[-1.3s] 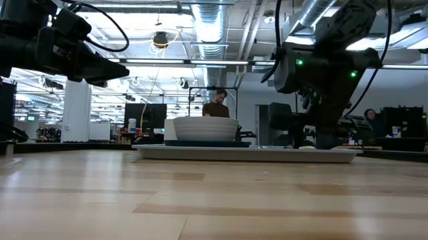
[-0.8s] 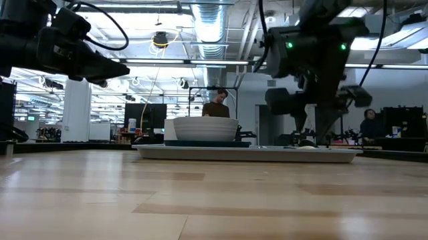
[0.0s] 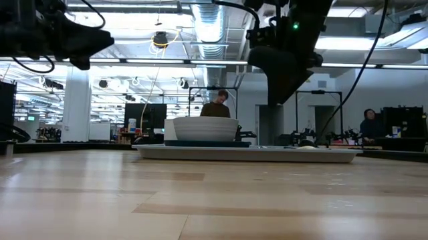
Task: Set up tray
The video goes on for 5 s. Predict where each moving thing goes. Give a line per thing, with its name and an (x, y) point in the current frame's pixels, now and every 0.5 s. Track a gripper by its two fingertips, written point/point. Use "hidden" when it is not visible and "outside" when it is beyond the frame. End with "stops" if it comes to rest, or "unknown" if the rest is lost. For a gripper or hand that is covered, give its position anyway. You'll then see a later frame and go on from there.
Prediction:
robot's left gripper: (114, 40)/(111, 36) (112, 44)/(109, 40) (111, 57)/(108, 53) stops
robot's right gripper: (271, 107)/(280, 103) (264, 108)/(271, 105) (237, 80)/(245, 87) outside (338, 35)/(327, 52) (345, 55)/(333, 69) stops

